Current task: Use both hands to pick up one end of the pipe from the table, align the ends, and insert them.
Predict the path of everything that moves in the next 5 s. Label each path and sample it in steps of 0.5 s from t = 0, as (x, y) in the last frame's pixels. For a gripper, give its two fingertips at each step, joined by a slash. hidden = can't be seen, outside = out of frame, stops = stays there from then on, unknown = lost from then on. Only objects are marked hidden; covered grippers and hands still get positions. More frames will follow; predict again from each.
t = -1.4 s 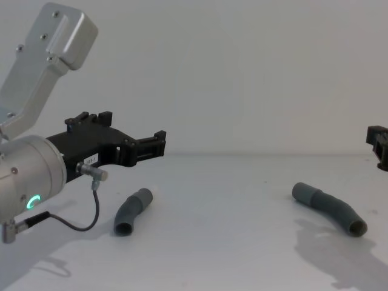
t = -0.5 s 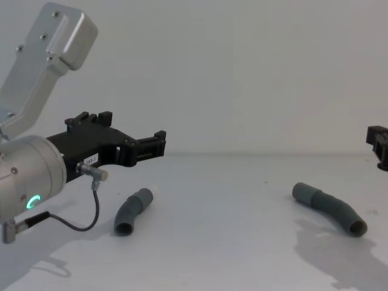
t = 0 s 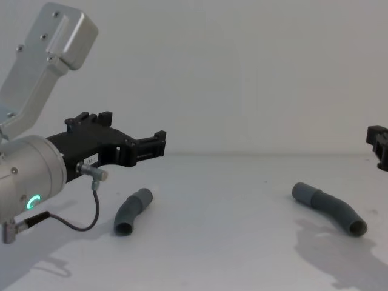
robot's left gripper: (112, 115)/(163, 135) (112, 115)/(163, 135) (103, 131)/(155, 146) (93, 157)/(145, 167) (97, 171)/(146, 182) (100, 183)/(149, 189) (105, 184)/(153, 190) (110, 185)/(156, 192) (109, 191)/(155, 197) (111, 196)/(155, 203) (119, 200)/(152, 205)

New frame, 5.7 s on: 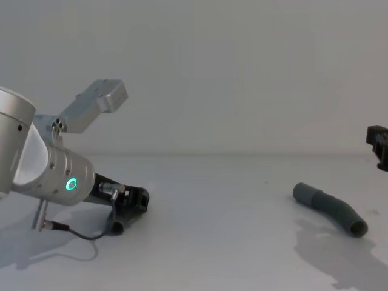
robot's right gripper: (367, 129)/(368, 129) (355, 130)/(374, 127) (334, 135)/(378, 127) (300, 161)/(348, 147) (283, 168)/(326, 153) (290, 162)/(333, 151) (296, 171)/(339, 160) (302, 189)/(344, 177) (308, 203)/(350, 191) (311, 209)/(353, 196) (318, 209)/(346, 200)

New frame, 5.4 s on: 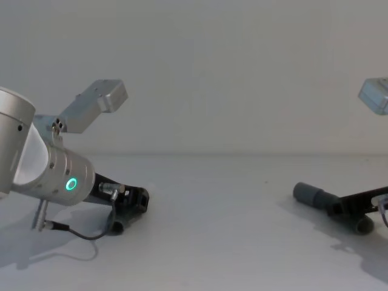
gray hose with white connector: (129, 210) (129, 210) (139, 204) (159, 186) (179, 168) (198, 155) (210, 162) (217, 165) (227, 165) (235, 167) (243, 168)
gray hose with open socket: (334, 206) (335, 206) (333, 199) (348, 194) (363, 188) (376, 183) (382, 182) (385, 183) stops
robot's left gripper: (129, 203)/(144, 205) (129, 202)/(144, 205) (145, 196)/(159, 200) (167, 173)/(180, 179) (192, 153)/(204, 162) (215, 147)/(224, 158) (232, 159)/(239, 172) (236, 160)/(243, 172) (248, 161)/(254, 173) (256, 163)/(262, 175) (263, 166)/(269, 178)
robot's right gripper: (327, 207)/(339, 203) (329, 206)/(338, 203) (326, 200)/(334, 197) (338, 190)/(345, 185) (368, 189)/(372, 181) outside outside outside outside outside outside

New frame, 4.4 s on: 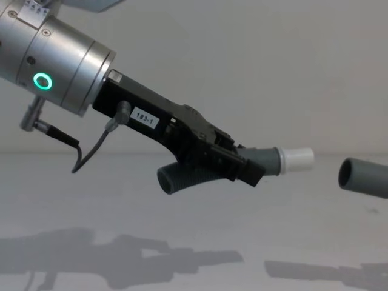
gray hose with white connector: (234, 166) (241, 168) (250, 169) (257, 170) stops
robot's left gripper: (254, 163)/(261, 175) (262, 166)/(268, 178) (270, 166)/(276, 179) (276, 167)/(283, 179) (280, 169)/(286, 181) (281, 171)/(287, 183) (278, 170)/(284, 182) (275, 170)/(280, 182) (274, 171)/(279, 183) (275, 174)/(281, 186) (276, 176)/(282, 187)

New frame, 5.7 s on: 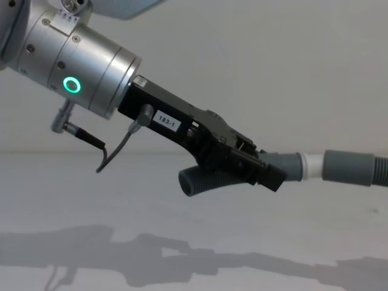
gray hose with white connector: (258, 171) (255, 173) (252, 175) (252, 176) (254, 176) (256, 177) (255, 181) (251, 180) (245, 181) (240, 178) (236, 176)
gray hose with open socket: (383, 172) (384, 180) (384, 189) (384, 191) (385, 189) (386, 186) (386, 184) (386, 183) (385, 184) stops
robot's left gripper: (276, 168)/(282, 180) (274, 168)/(279, 180) (272, 172)/(277, 184) (271, 174)/(276, 186) (273, 174)/(278, 186) (278, 175)/(282, 187) (278, 178)/(282, 191) (274, 178)/(279, 191) (267, 178)/(272, 191) (257, 176)/(262, 190) (250, 173)/(255, 186)

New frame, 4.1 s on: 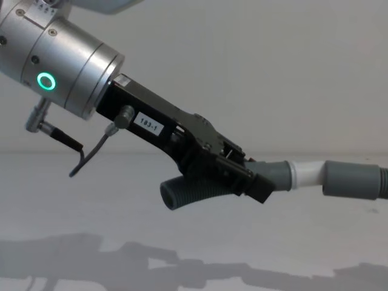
gray hose with white connector: (244, 181) (240, 178) (235, 175) (233, 173) (234, 173) (225, 176) (214, 176) (212, 175) stops
gray hose with open socket: (384, 184) (383, 184) (383, 185) (382, 185) (380, 185) (378, 189) (378, 194) (378, 198) (378, 196) (376, 192) (374, 186)
robot's left gripper: (265, 178)/(270, 191) (255, 175)/(259, 189) (250, 172)/(254, 185) (255, 169)/(259, 182) (257, 170)/(261, 183) (247, 173)/(251, 186) (235, 173)/(240, 187) (236, 171)/(240, 185) (231, 167)/(237, 182) (231, 167)/(237, 181) (235, 169)/(241, 183)
robot's right gripper: outside outside outside outside outside outside outside outside outside outside/(387, 189) outside/(385, 185)

